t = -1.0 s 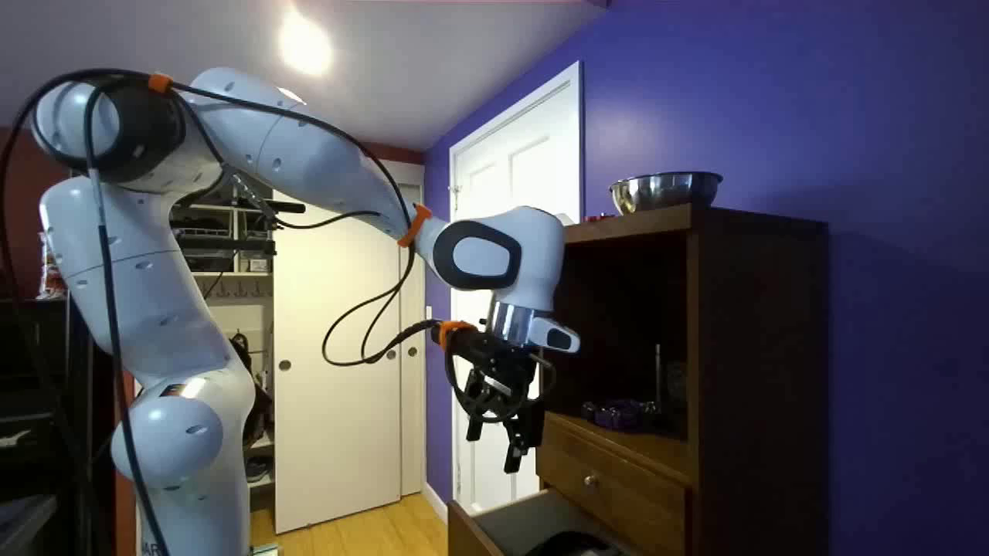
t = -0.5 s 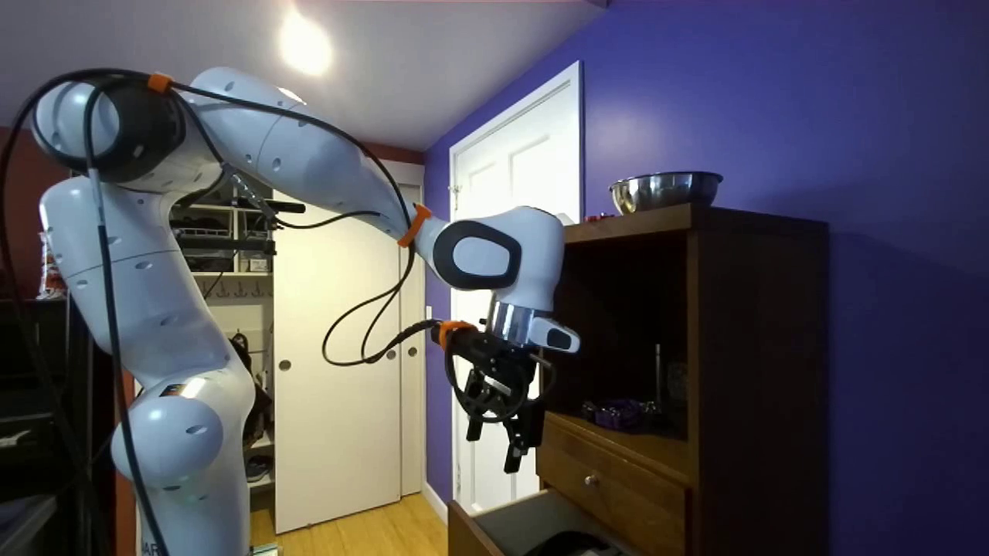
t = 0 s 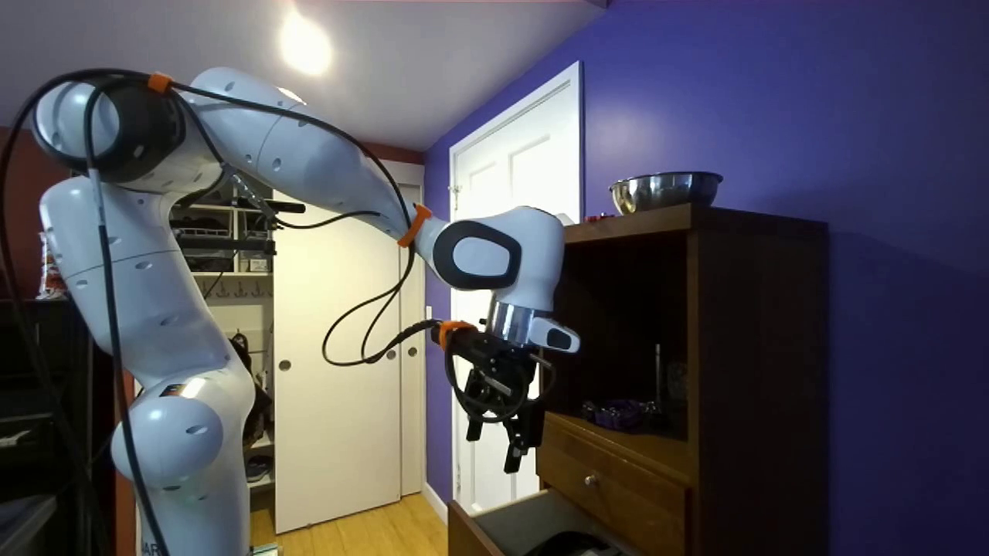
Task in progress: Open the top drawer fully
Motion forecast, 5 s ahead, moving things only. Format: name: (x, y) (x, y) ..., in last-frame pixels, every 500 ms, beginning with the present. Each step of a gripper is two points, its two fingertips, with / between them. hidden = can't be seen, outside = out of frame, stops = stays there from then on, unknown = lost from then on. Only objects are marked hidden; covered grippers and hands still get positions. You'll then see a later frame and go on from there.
gripper: (511, 471)/(476, 443) (511, 471)/(476, 443) (520, 474)/(487, 445) (572, 491)/(537, 469) (562, 481)/(527, 463) (569, 480)/(537, 463) (580, 488)/(559, 475) (588, 489)/(577, 482) (588, 486)/(583, 483) stops

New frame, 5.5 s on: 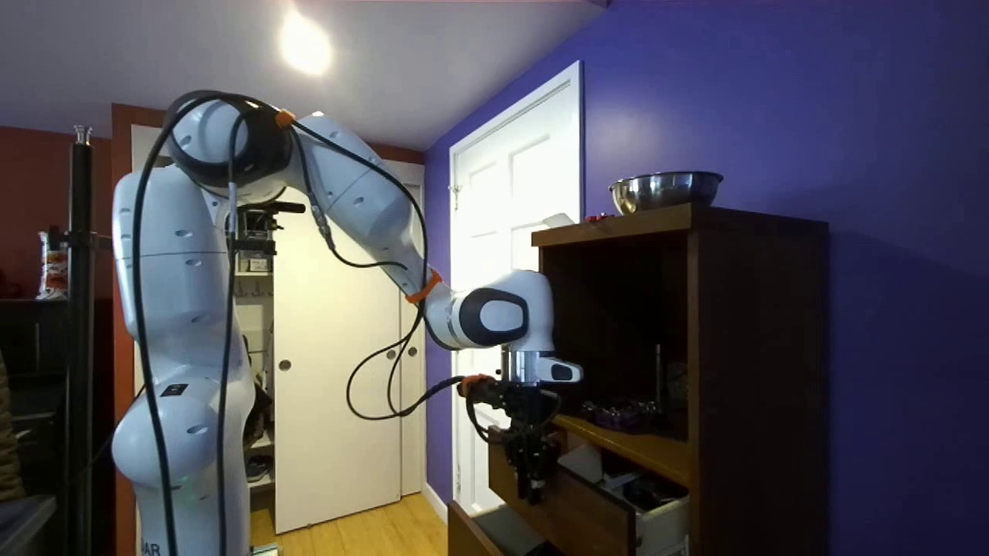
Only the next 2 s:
wooden drawer with metal knob: (581, 496) (564, 500) stops
gripper: (536, 502)/(528, 497) (531, 465)/(510, 455) (547, 442)/(520, 431) (543, 476)/(513, 457) (530, 485)/(499, 464)

